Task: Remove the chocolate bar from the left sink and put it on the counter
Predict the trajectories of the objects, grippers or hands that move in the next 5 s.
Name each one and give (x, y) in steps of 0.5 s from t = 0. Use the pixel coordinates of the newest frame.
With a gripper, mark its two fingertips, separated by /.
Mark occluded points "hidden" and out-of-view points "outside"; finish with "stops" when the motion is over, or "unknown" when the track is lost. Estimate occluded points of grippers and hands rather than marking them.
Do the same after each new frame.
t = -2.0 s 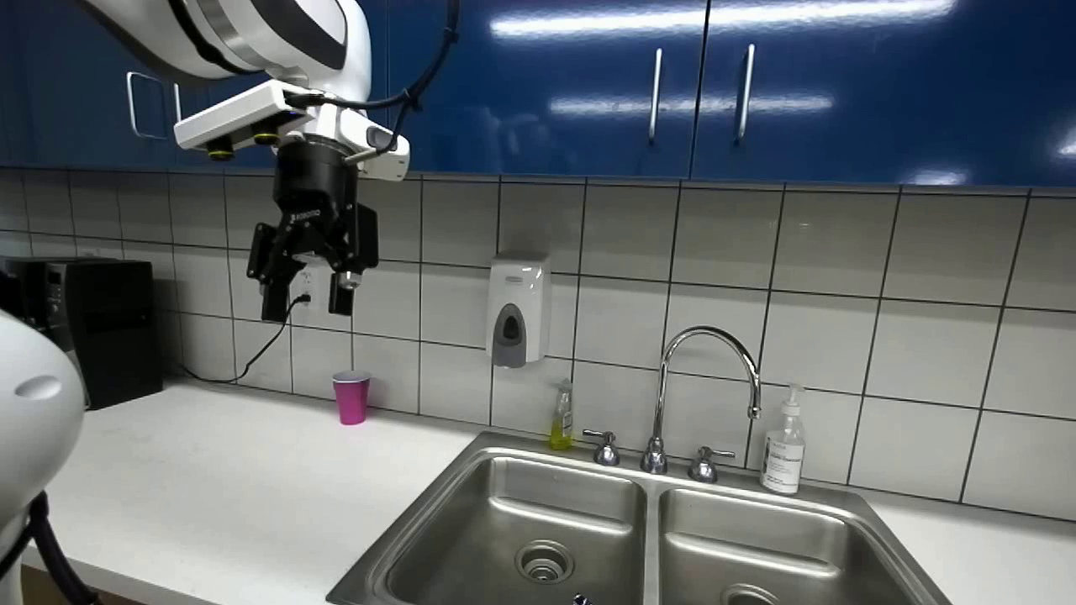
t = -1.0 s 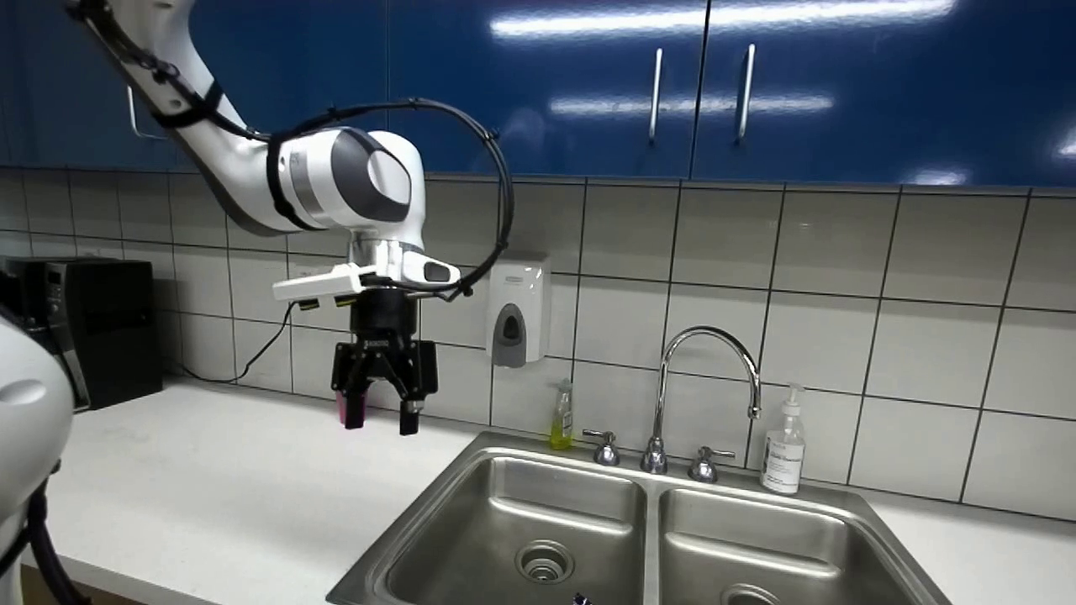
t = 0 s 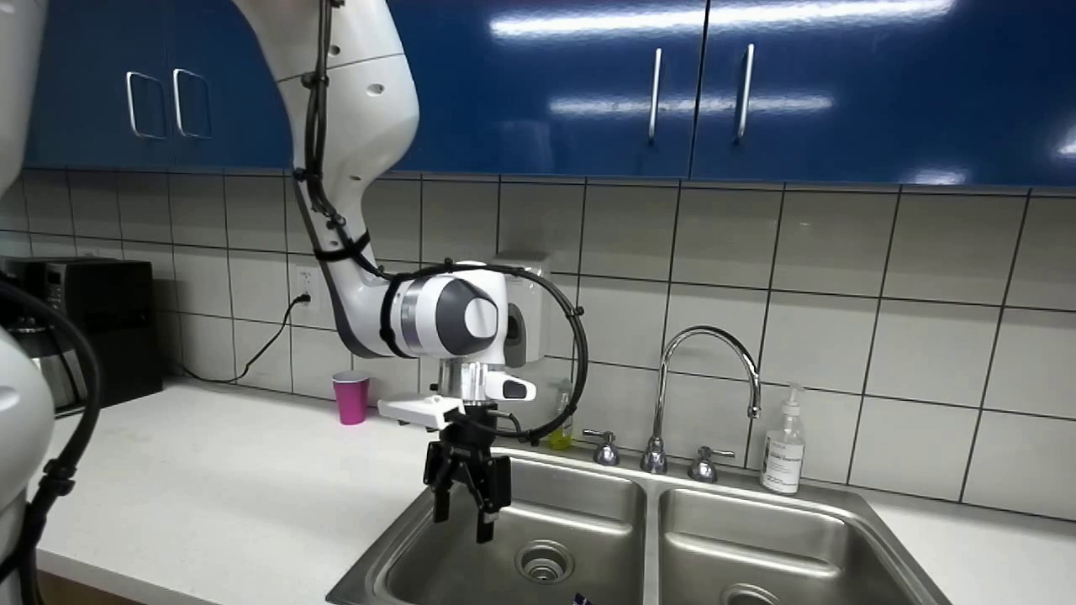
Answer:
gripper: (486, 540)/(441, 523) (498, 569)/(459, 547) (522, 581)/(485, 558) (560, 603)/(524, 579) outside/(528, 591) outside/(529, 592) outside/(529, 592) outside/(529, 603) outside outside outside

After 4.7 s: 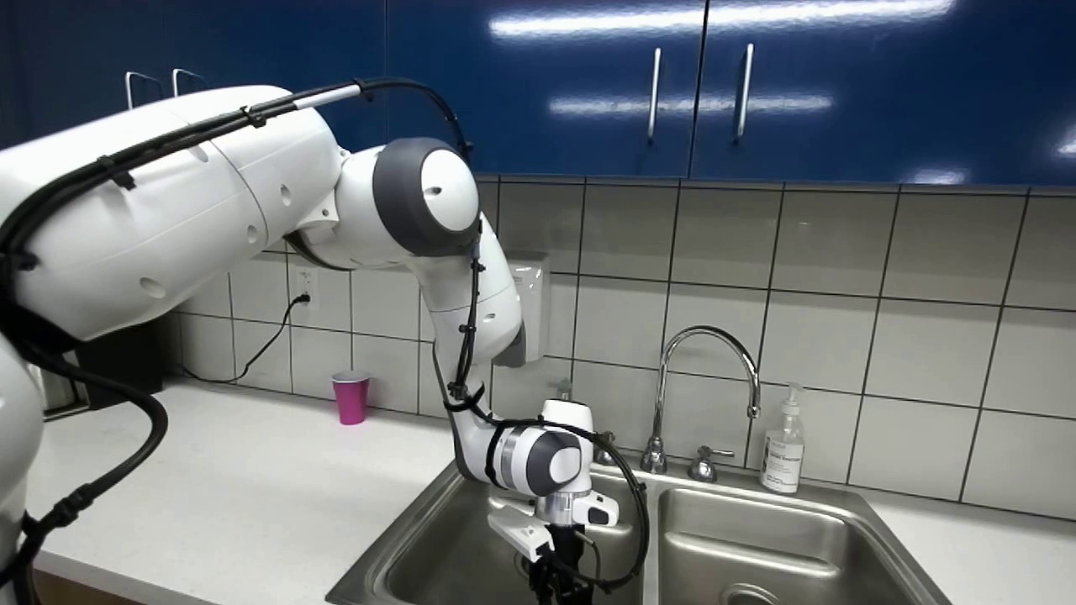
dark blue wrapped chocolate bar: hidden hidden hidden (581, 595) (570, 575) (546, 558) (521, 547) (487, 541) (445, 534) (405, 528) (369, 522)
gripper: outside outside outside (587, 601)/(574, 592) (578, 582)/(564, 575) (554, 561)/(539, 556) (533, 548)/(517, 545) (500, 542)/(482, 540) (462, 534)/(443, 534) (419, 522)/(399, 524) (385, 515)/(364, 518)

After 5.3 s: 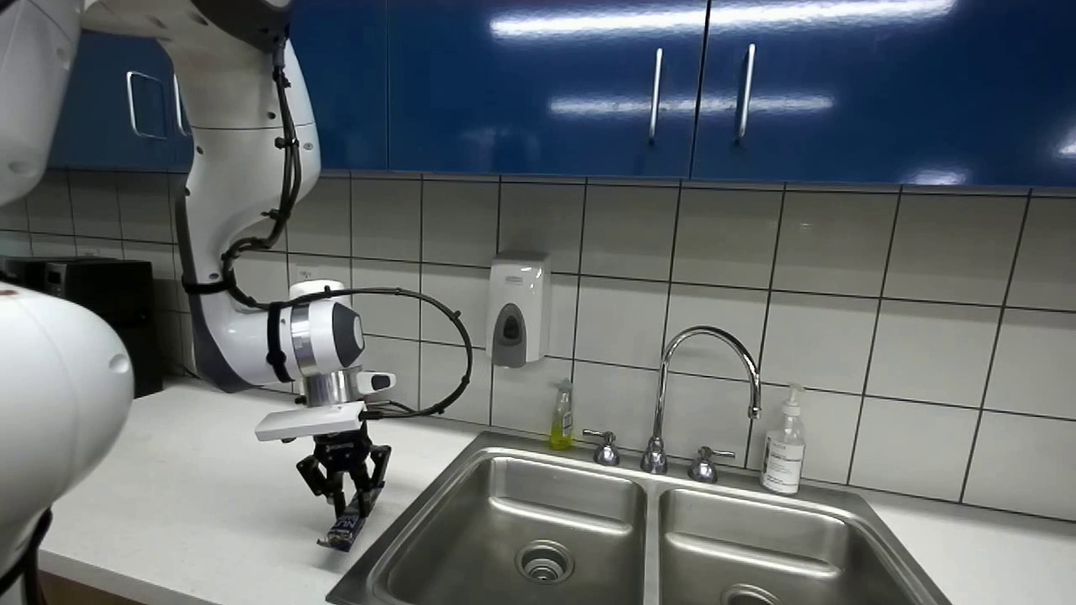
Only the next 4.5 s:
gripper: (366, 514)/(345, 518) (341, 518)/(319, 523) (346, 524)/(321, 529) (370, 512)/(316, 520) (389, 503)/(336, 508) (414, 495)/(363, 498) (442, 498)/(392, 498) (468, 508)/(420, 505) (477, 530)/(427, 524) (463, 555)/(410, 546)

